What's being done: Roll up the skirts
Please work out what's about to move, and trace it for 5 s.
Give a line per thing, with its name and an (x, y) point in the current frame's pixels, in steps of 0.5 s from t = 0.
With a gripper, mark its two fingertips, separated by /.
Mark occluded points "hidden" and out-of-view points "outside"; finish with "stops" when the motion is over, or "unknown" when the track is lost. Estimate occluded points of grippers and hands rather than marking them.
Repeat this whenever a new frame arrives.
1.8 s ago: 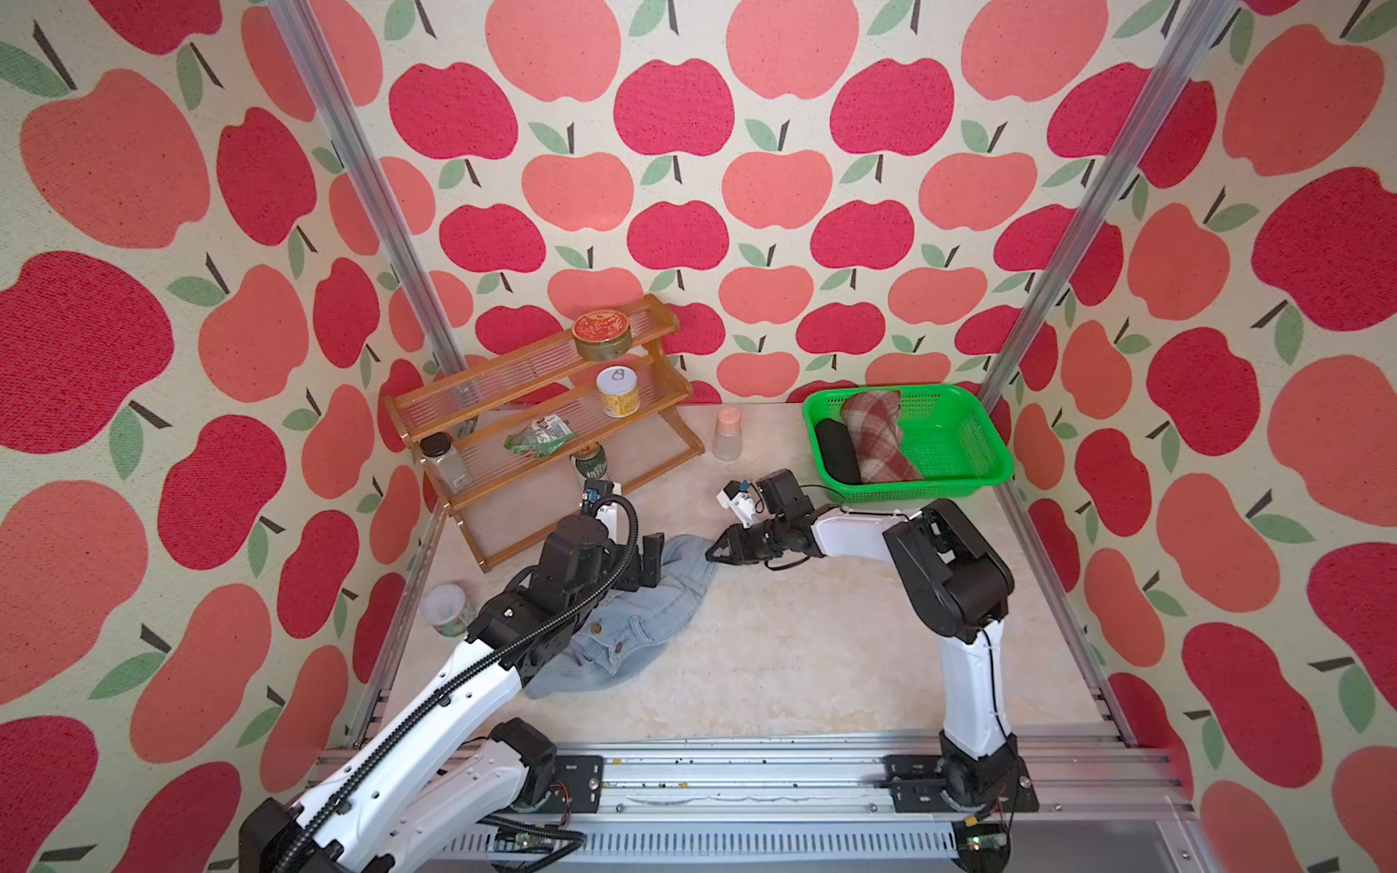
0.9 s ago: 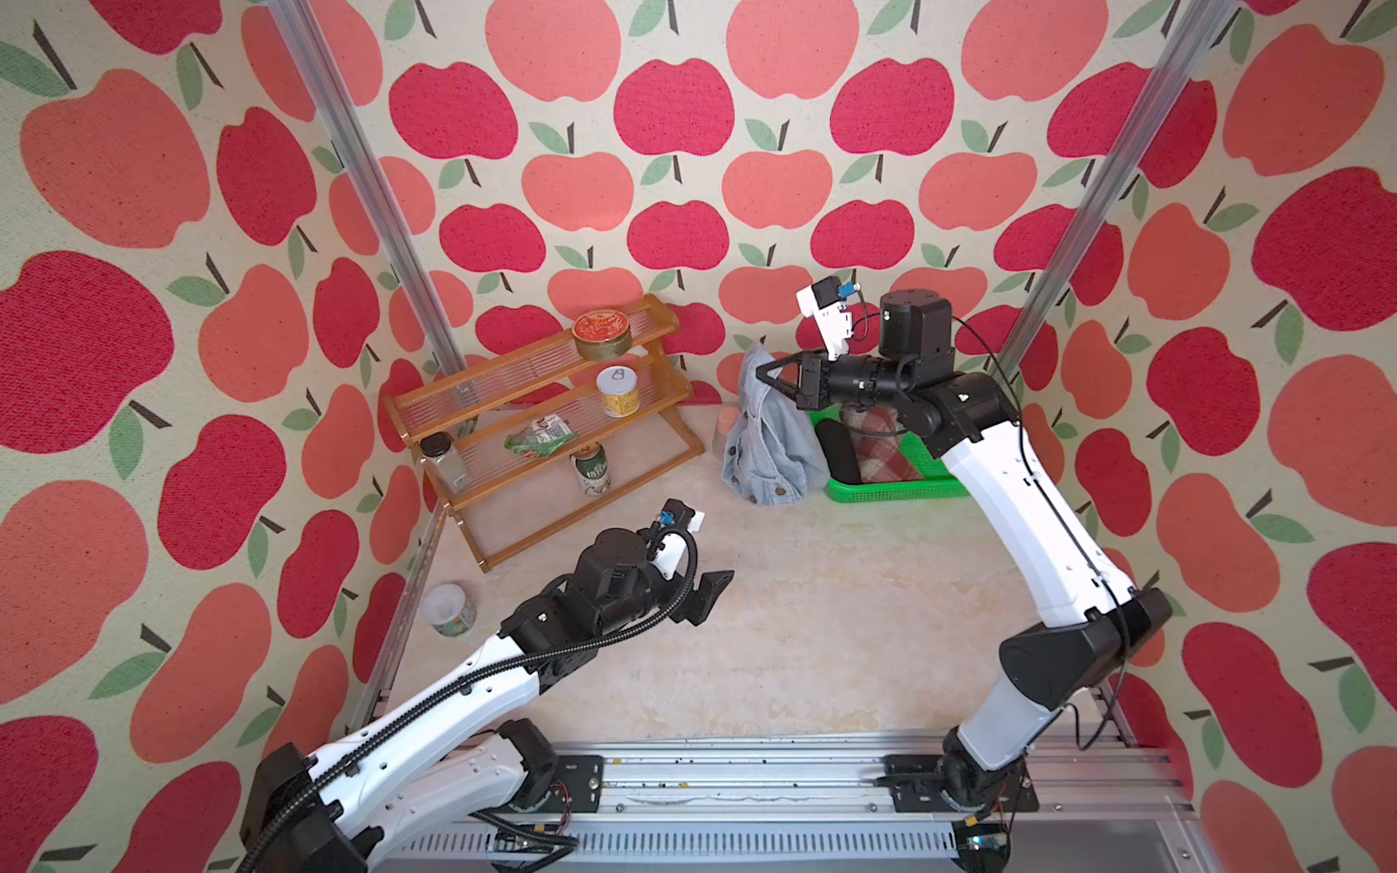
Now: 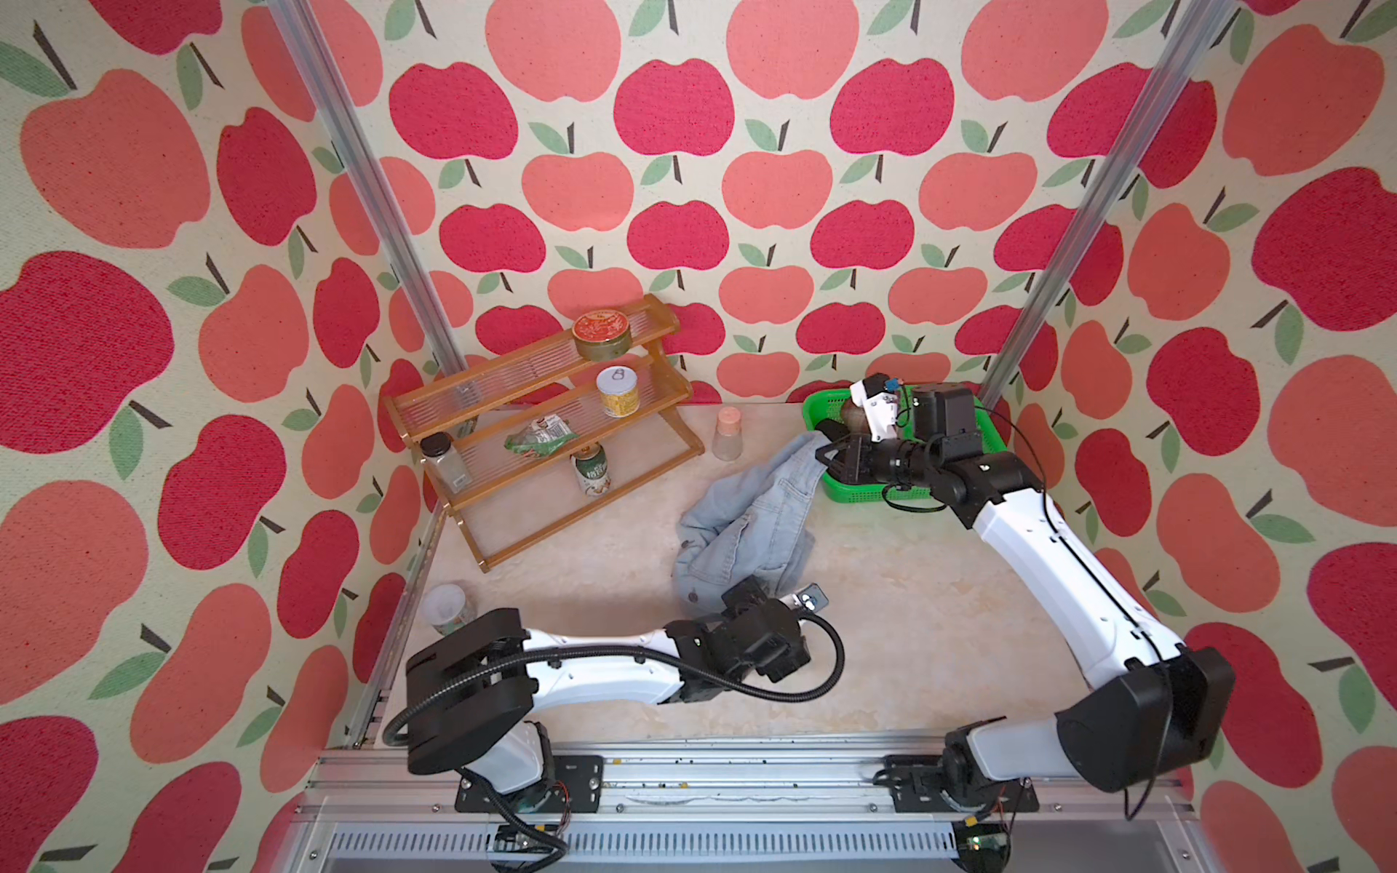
light blue denim skirt: (749, 526) (757, 521) (773, 514) (794, 505) (741, 492) (696, 489) (724, 534) (762, 585) stops
robot's left gripper: (764, 583)/(800, 635) (764, 573)/(793, 618) (739, 573)/(742, 577) (730, 533)/(735, 536) (702, 488)/(706, 491) (663, 458)/(667, 461) (824, 611)/(833, 630) (822, 551)/(855, 605) (736, 601)/(761, 642) (705, 594)/(735, 625) (729, 626)/(742, 650)
robot's right gripper: (817, 455)/(818, 455) (835, 445)/(837, 445) (844, 446)/(846, 447) (871, 433)/(872, 434) (863, 368)/(864, 369) (754, 337)/(754, 338) (814, 415)/(822, 431) (861, 410)/(877, 425) (883, 550)/(902, 561) (885, 579)/(903, 589) (907, 623)/(914, 627)

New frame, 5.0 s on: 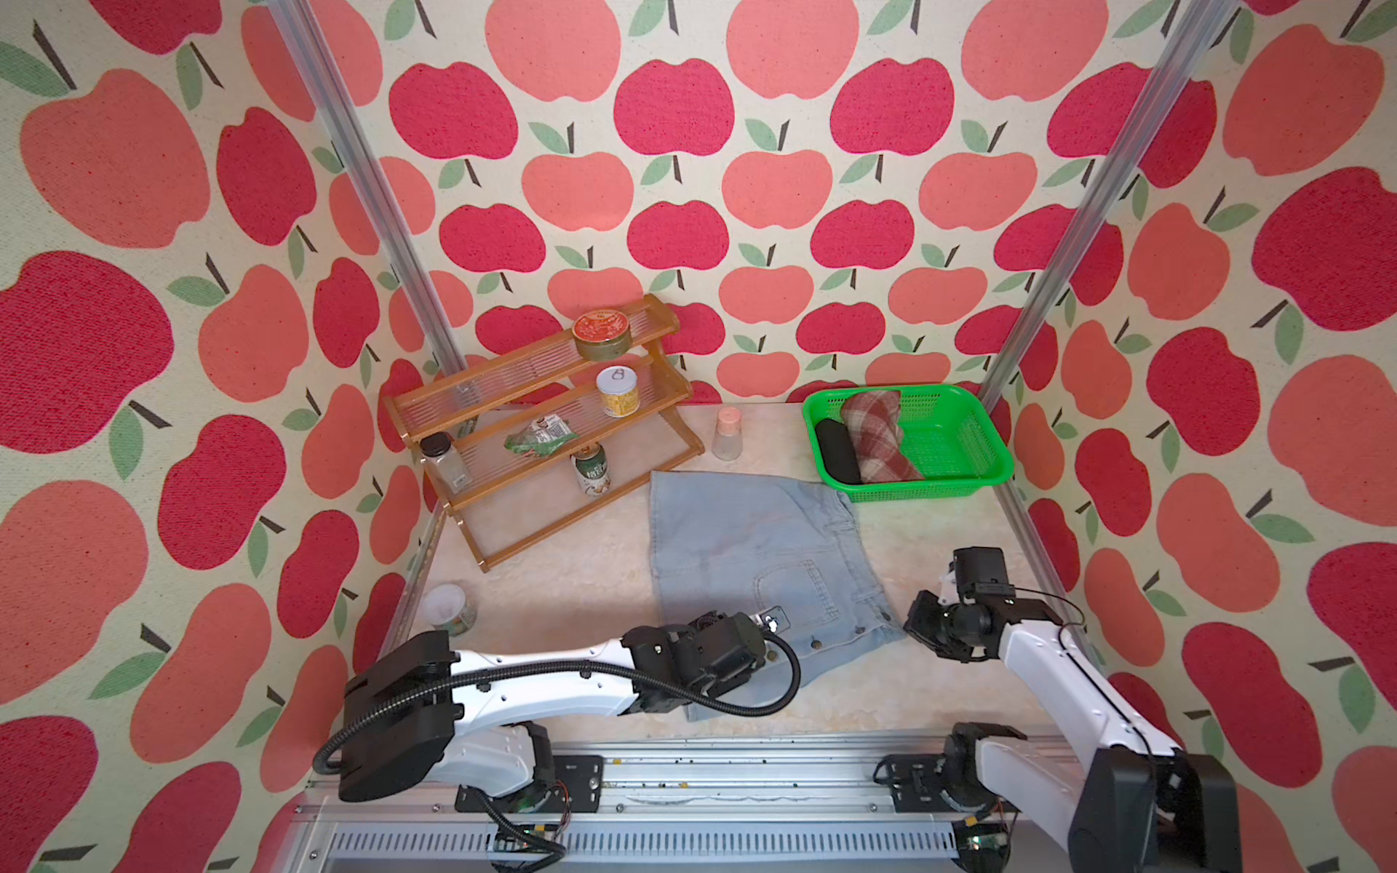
light blue denim skirt: (762, 585) (762, 585) (759, 582) (757, 579) (763, 577) (783, 578) (781, 577) (785, 570) stops
robot's left gripper: (730, 626)/(741, 649) (729, 649)/(743, 686) (731, 674)/(744, 719) (732, 688)/(740, 721) (745, 661)/(746, 665) (752, 651)/(753, 653) (740, 623)/(741, 624) (747, 584)/(748, 585) (731, 553)/(731, 554) (707, 522)/(717, 541) (696, 516)/(712, 537)
robot's right gripper: (908, 622)/(914, 627) (886, 625)/(901, 639) (890, 624)/(890, 625) (897, 598)/(897, 599) (907, 572)/(908, 573) (925, 540)/(926, 540) (918, 543)/(919, 543) (907, 495)/(908, 495) (891, 471)/(891, 472) (878, 448)/(894, 464) (898, 453)/(920, 469)

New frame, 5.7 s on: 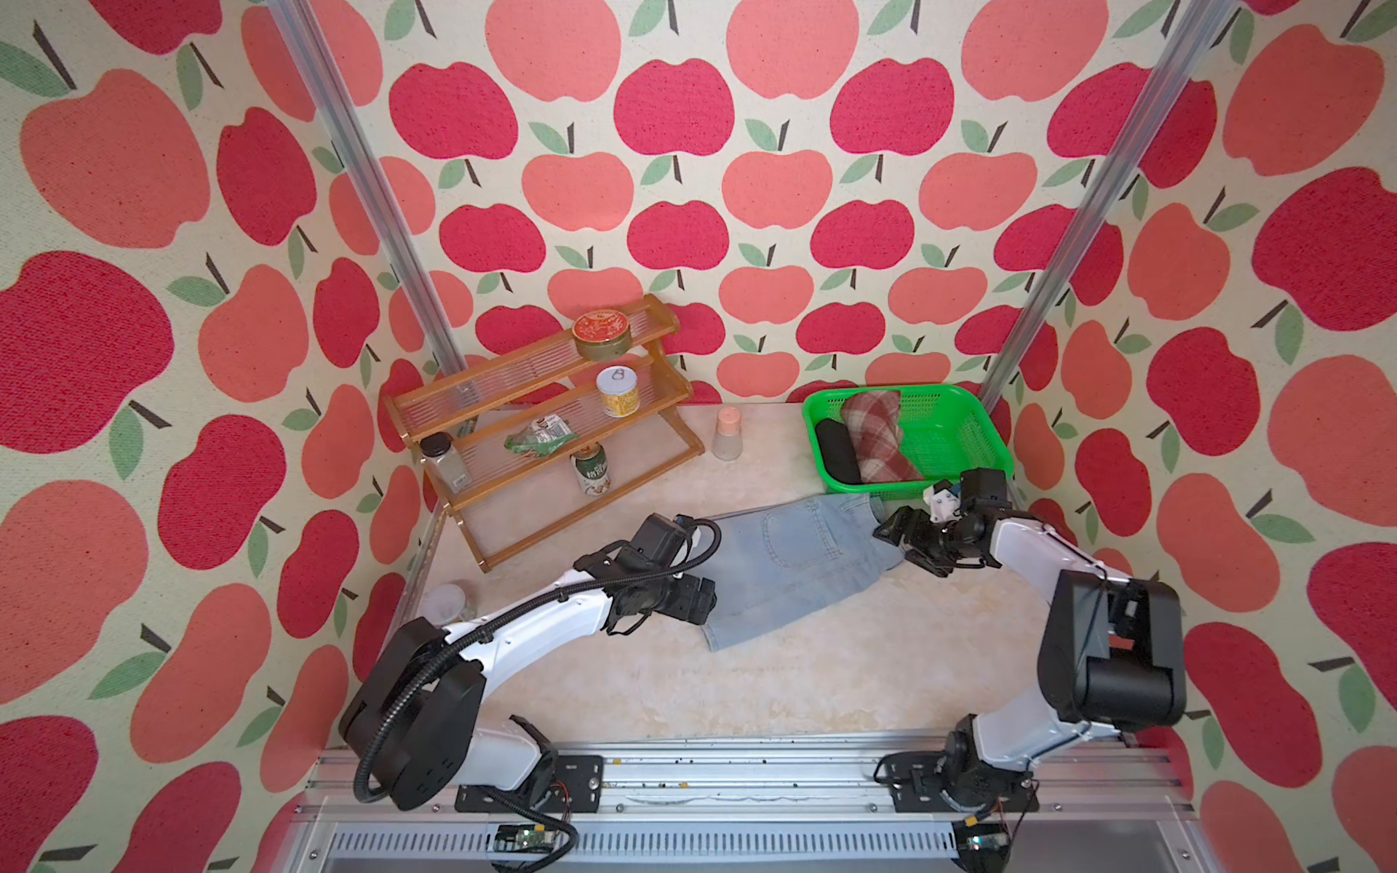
light blue denim skirt: (788, 565) (782, 564) (776, 562) (769, 562) (761, 566) (753, 569) stops
robot's left gripper: (670, 589)/(714, 603) (686, 589)/(729, 599) (703, 588)/(704, 588) (668, 550)/(676, 551) (650, 509)/(697, 518) (620, 447)/(654, 438) (757, 516)/(795, 563) (802, 579)/(815, 637) (825, 585)/(833, 642) (847, 598)/(849, 656) (853, 616)/(853, 622)
robot's right gripper: (879, 531)/(909, 553) (887, 538)/(914, 557) (899, 548)/(902, 550) (872, 590)/(874, 592) (840, 603)/(881, 624) (878, 564)/(910, 596) (904, 542)/(929, 579) (905, 530)/(926, 567) stops

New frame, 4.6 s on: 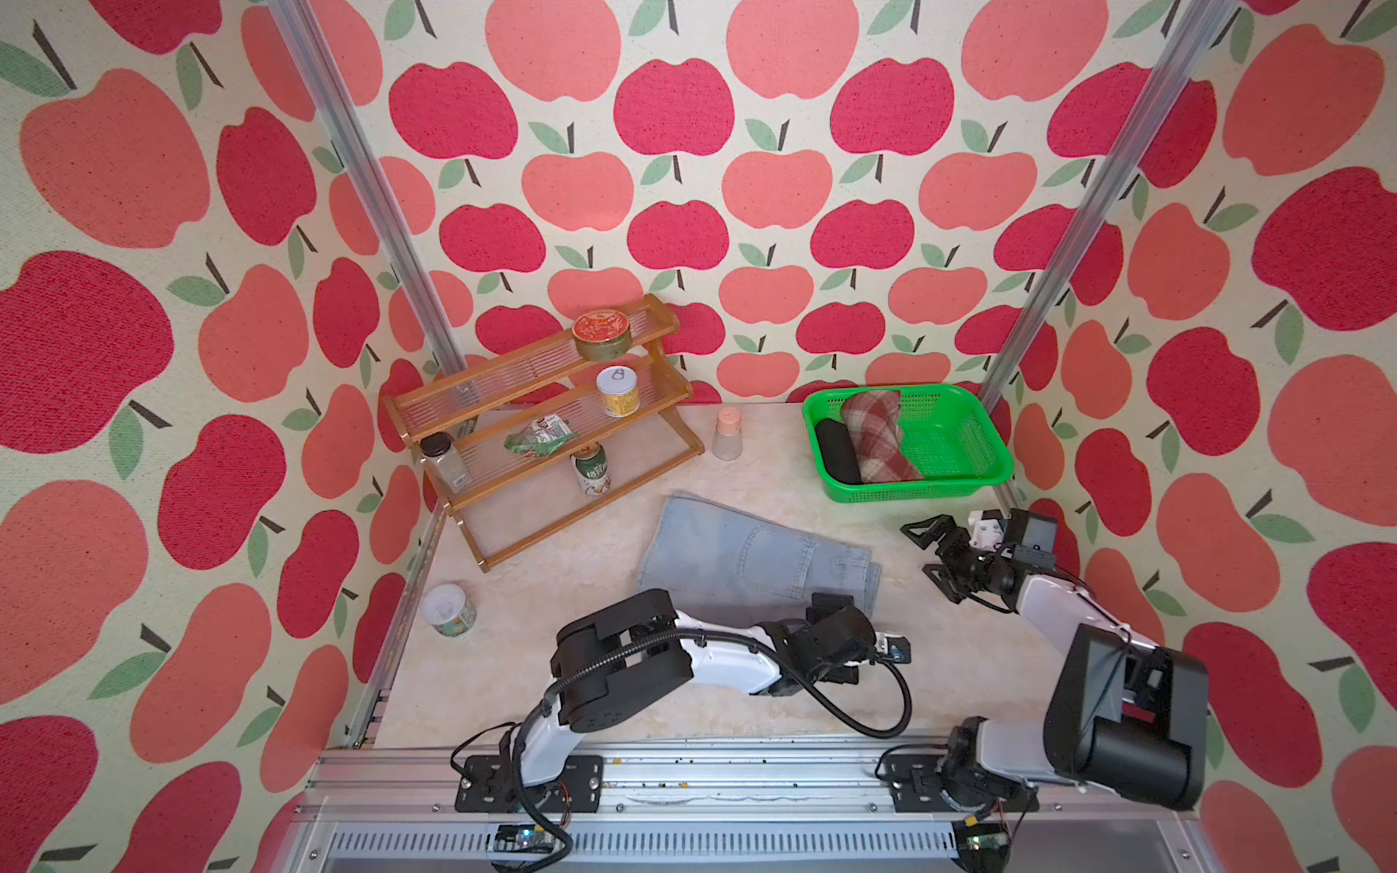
light blue denim skirt: (751, 570) (749, 567) (703, 553) (675, 549) (660, 554) (650, 559) (648, 559) (646, 559) (658, 554) (726, 536) (764, 543)
robot's left gripper: (849, 600)/(852, 653) (852, 613)/(852, 617) (789, 566)/(793, 569) (732, 562)/(738, 563) (694, 588)/(699, 586) (673, 595)/(678, 592) (667, 600)/(672, 598) (664, 601)/(668, 598) (639, 603)/(679, 588) (763, 582)/(800, 637) (804, 593)/(811, 649)
robot's right gripper: (908, 527)/(928, 565) (907, 528)/(927, 565) (888, 536)/(909, 571) (844, 553)/(864, 576) (802, 560)/(824, 580) (764, 571)/(786, 586) (742, 572)/(759, 582) (730, 561)/(741, 569) (731, 560)/(732, 561) (812, 549)/(813, 550) (843, 561)/(845, 562)

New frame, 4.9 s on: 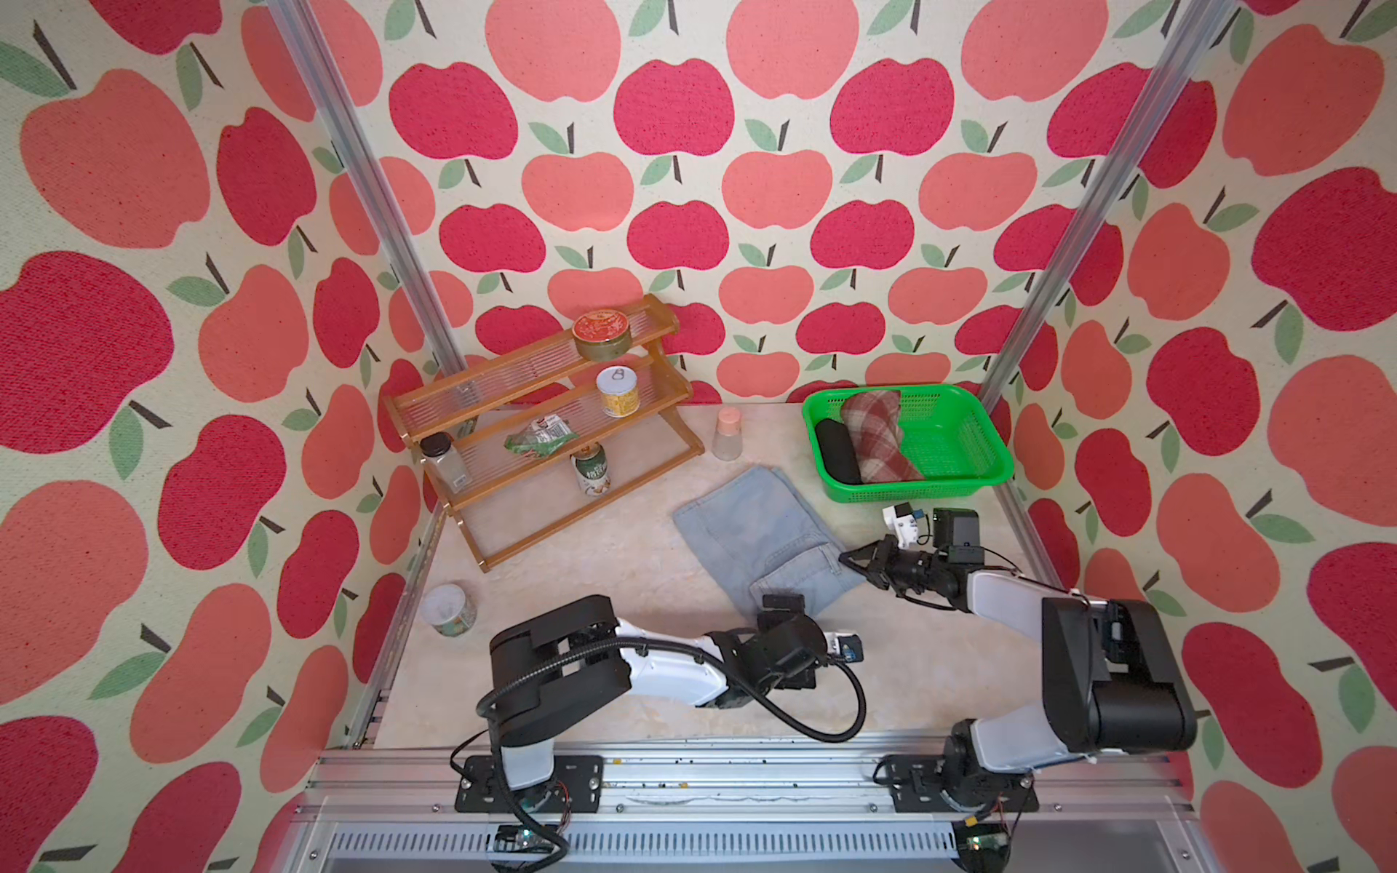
robot's left gripper: (801, 597)/(809, 654) (800, 573)/(809, 615) (809, 600)/(810, 606) (814, 591)/(817, 596) (819, 590)/(823, 592) (827, 593)/(830, 593) (826, 592)/(829, 593) (761, 556)/(777, 567) (832, 593)/(836, 626) (831, 566)/(834, 619) (836, 555)/(838, 604)
robot's right gripper: (843, 557)/(844, 559) (845, 564)/(847, 565) (854, 566)/(857, 571) (886, 543)/(903, 560) (853, 577)/(872, 598) (843, 567)/(860, 587) (833, 562)/(841, 571) stops

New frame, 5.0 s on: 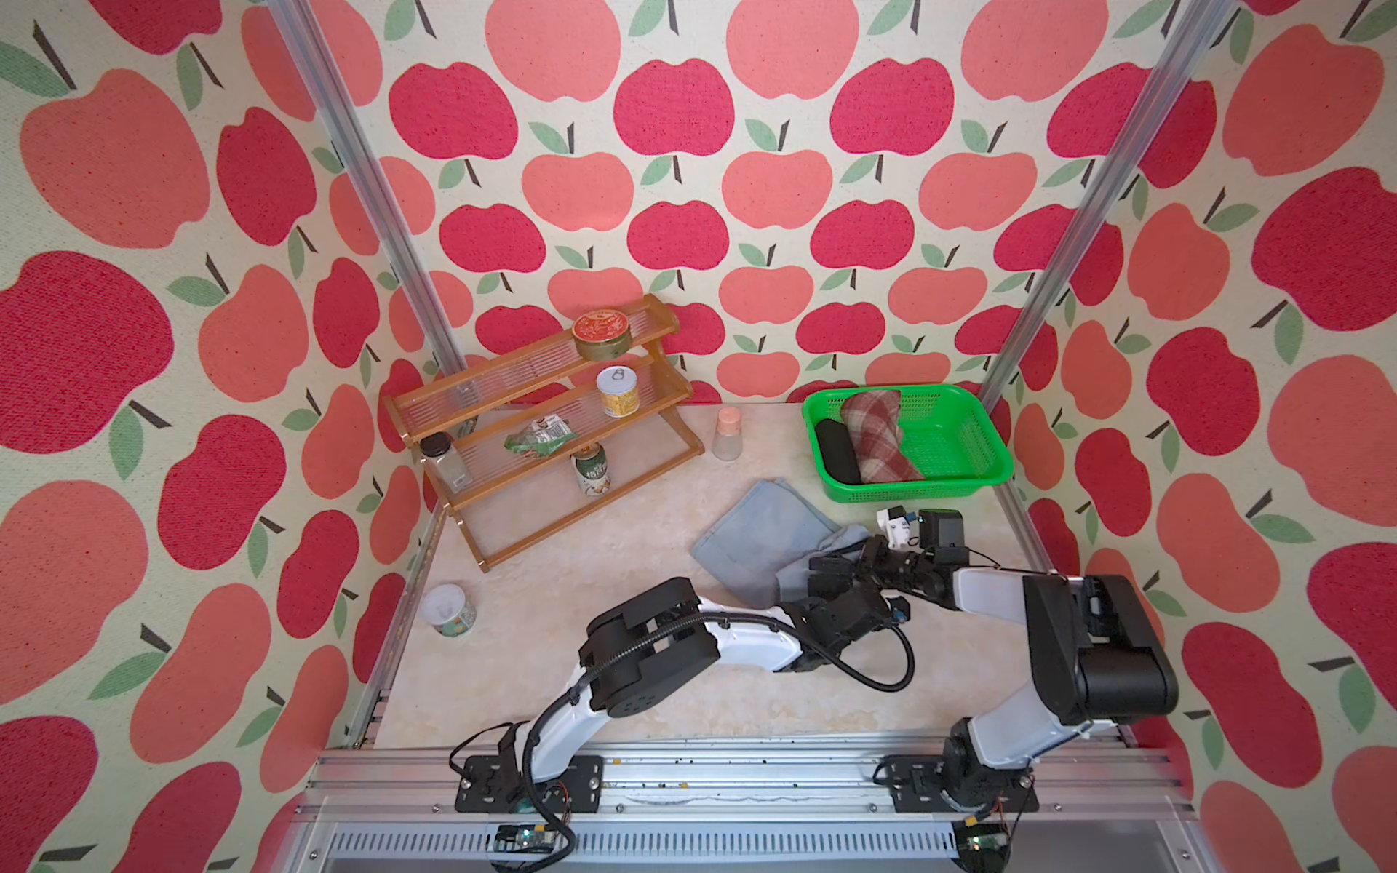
robot's left gripper: (836, 555)/(838, 604) (835, 577)/(835, 584) (814, 562)/(818, 570) (802, 559)/(807, 563) (802, 570)/(807, 572) (797, 567)/(805, 569) (771, 537)/(807, 582) (813, 572)/(824, 625) (817, 578)/(818, 584) (812, 571)/(817, 580) (811, 568)/(816, 572)
robot's right gripper: (836, 554)/(842, 562) (842, 561)/(850, 570) (886, 523)/(900, 545) (859, 550)/(874, 572) (828, 542)/(840, 562) (815, 543)/(817, 546) (820, 540)/(824, 545) (836, 545)/(841, 551) (852, 552)/(858, 558) (876, 538)/(892, 561) (863, 545)/(878, 569)

